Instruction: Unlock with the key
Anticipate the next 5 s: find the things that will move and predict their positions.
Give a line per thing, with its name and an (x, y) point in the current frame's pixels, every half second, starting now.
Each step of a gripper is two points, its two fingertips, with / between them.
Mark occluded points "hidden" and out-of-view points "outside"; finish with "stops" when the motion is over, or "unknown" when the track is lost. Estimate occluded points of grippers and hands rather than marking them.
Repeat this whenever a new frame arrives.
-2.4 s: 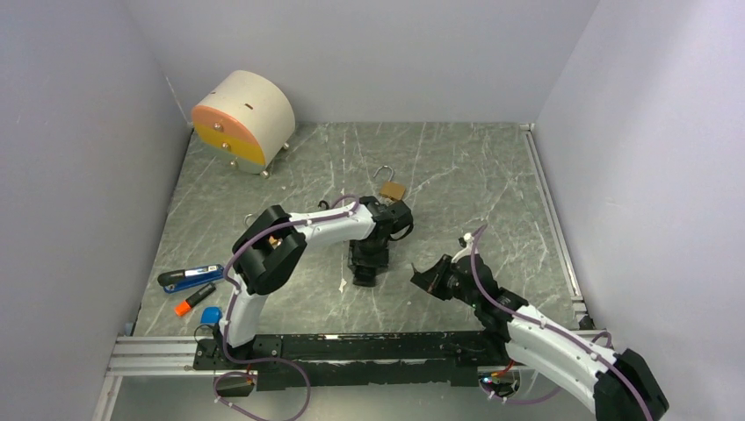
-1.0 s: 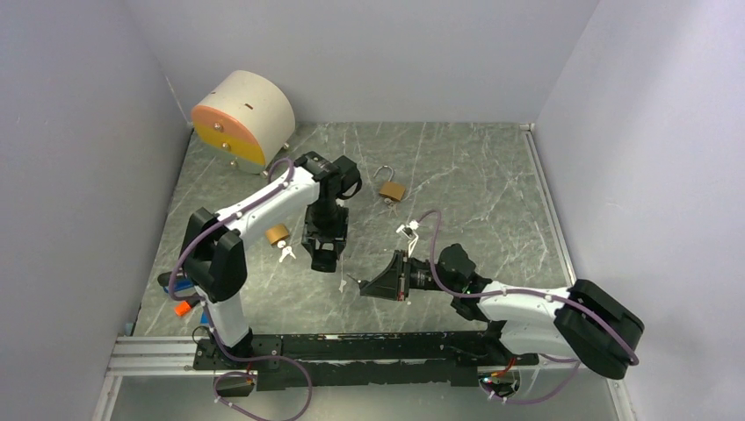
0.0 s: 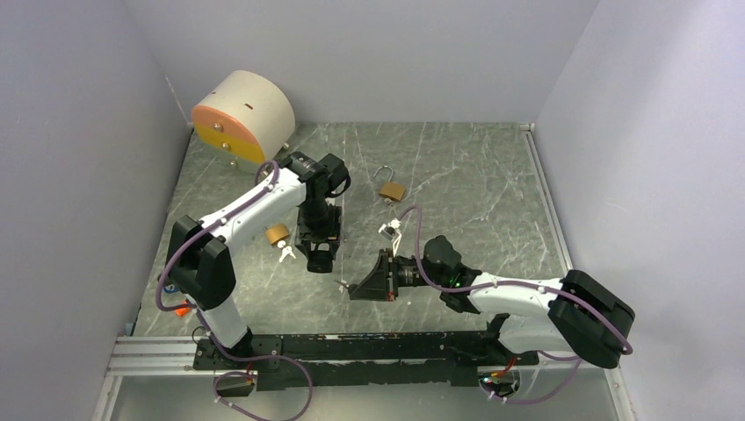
black padlock: (320, 258) (320, 256) (319, 256) (318, 247) (316, 238) (316, 230) (315, 227) (317, 224) stops
key with black head: (348, 287) (341, 291) (338, 293) (337, 275) (334, 261) (328, 253) (326, 248) (326, 244) (326, 241) stops
robot's left gripper: (313, 259)/(333, 258) (315, 257)/(335, 256) (313, 257)/(333, 255) (311, 256)/(331, 254) (310, 236)/(328, 230) (308, 230)/(326, 224) (309, 230)/(327, 223) (309, 229)/(327, 222) (314, 225)/(331, 217) (311, 224)/(327, 214) (309, 226)/(324, 216)
robot's right gripper: (350, 296)/(350, 296) (342, 299)/(342, 299) (343, 302)/(343, 302) (341, 293)/(341, 293) (325, 261)/(325, 261) (323, 257)/(324, 257) (323, 253)/(323, 253) (322, 253)/(322, 253) (324, 246)/(324, 246) stops

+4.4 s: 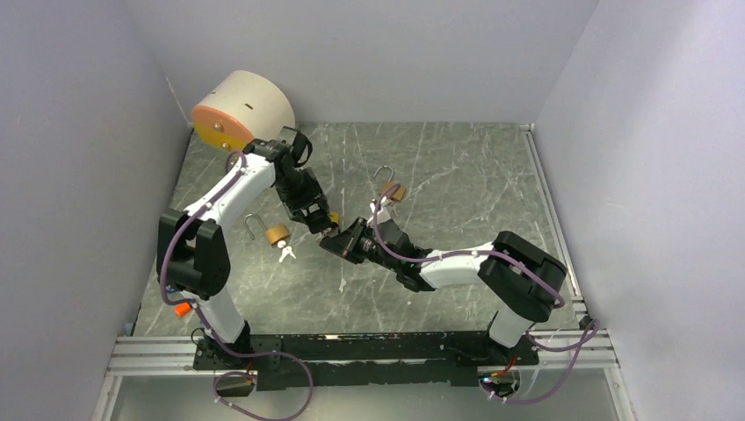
black padlock: (317, 220) (313, 220) (316, 219) (319, 219) (317, 226) (316, 233) (312, 230) (312, 230) (323, 246) (329, 266) (319, 271)
key with black head: (325, 237) (324, 238) (328, 238) (332, 238) (333, 244) (334, 250) (330, 245) (330, 245) (340, 261) (353, 279) (370, 283)
robot's left gripper: (311, 223)/(327, 213) (309, 225)/(325, 215) (309, 222)/(324, 211) (315, 227)/(327, 213) (318, 228)/(330, 213) (314, 244)/(326, 229) (313, 238)/(322, 222) (310, 238)/(318, 222) (322, 254)/(332, 238) (328, 276)/(340, 262) (310, 276)/(326, 268)
robot's right gripper: (322, 243)/(323, 243) (321, 244)/(322, 244) (322, 239)/(322, 239) (329, 243)/(330, 243) (336, 241)/(337, 241) (333, 252)/(333, 252) (330, 247)/(330, 247) (324, 248)/(324, 248) (339, 264)/(340, 264) (353, 286)/(353, 286) (371, 290)/(371, 290)

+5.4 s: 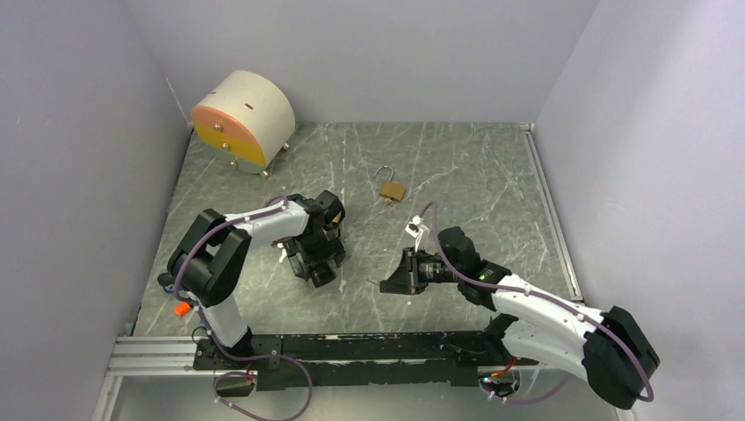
black padlock: (321, 271) (321, 271) (318, 268) (312, 256) (305, 261) (324, 263) (337, 256) (343, 255) (344, 253) stops
key with black head: (378, 283) (384, 276) (387, 267) (390, 261) (375, 249) (369, 248) (364, 259) (361, 266) (362, 264) stops
robot's left gripper: (307, 279)/(336, 266) (306, 279)/(336, 267) (309, 278)/(326, 271) (304, 263)/(320, 256) (294, 269)/(308, 261) (313, 270)/(327, 264) (334, 264)/(349, 255) (338, 263)/(353, 253) (339, 264)/(353, 253) stops
robot's right gripper: (381, 289)/(382, 288) (386, 281)/(387, 281) (388, 276)/(389, 276) (388, 265)/(389, 265) (374, 254)/(374, 255) (370, 255)/(370, 255) (366, 271)/(366, 271) (362, 273)/(362, 273) (360, 270)/(360, 270) stops

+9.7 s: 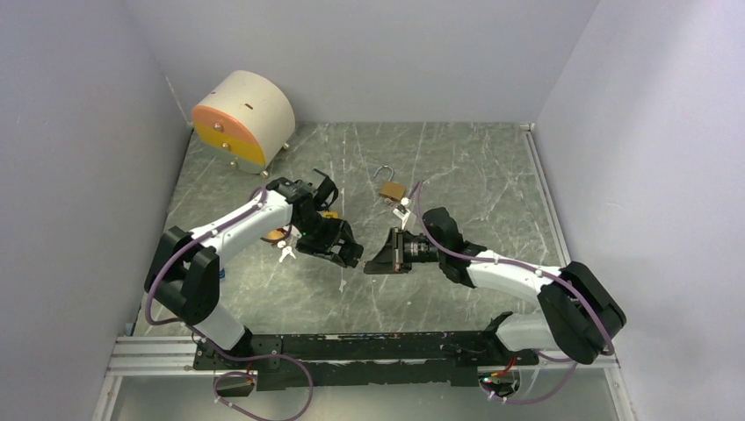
black padlock: (346, 251) (342, 250) (341, 252) (329, 259) (328, 259) (333, 261) (348, 261) (355, 260) (353, 259) stops
robot's left gripper: (346, 264)/(354, 247) (335, 262)/(346, 247) (335, 264)/(345, 250) (322, 272)/(333, 258) (313, 258)/(326, 249) (335, 266)/(351, 257) (350, 270)/(365, 259) (348, 268)/(363, 256) stops

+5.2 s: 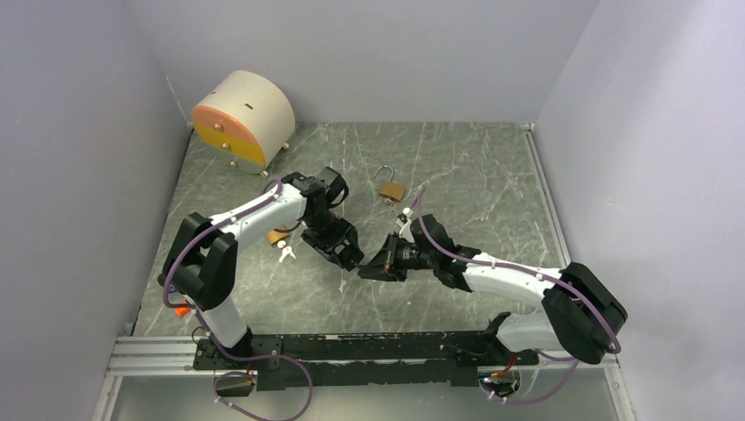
robot's right gripper: (360, 274)/(360, 274) (357, 273)/(358, 273) (361, 269)/(361, 270) (357, 261)/(359, 262) (359, 265)/(359, 265) (361, 259)/(368, 263) (363, 263)/(373, 270) (367, 267)/(369, 269) (362, 269)/(362, 269) (354, 269)/(354, 269) (356, 275)/(356, 275)

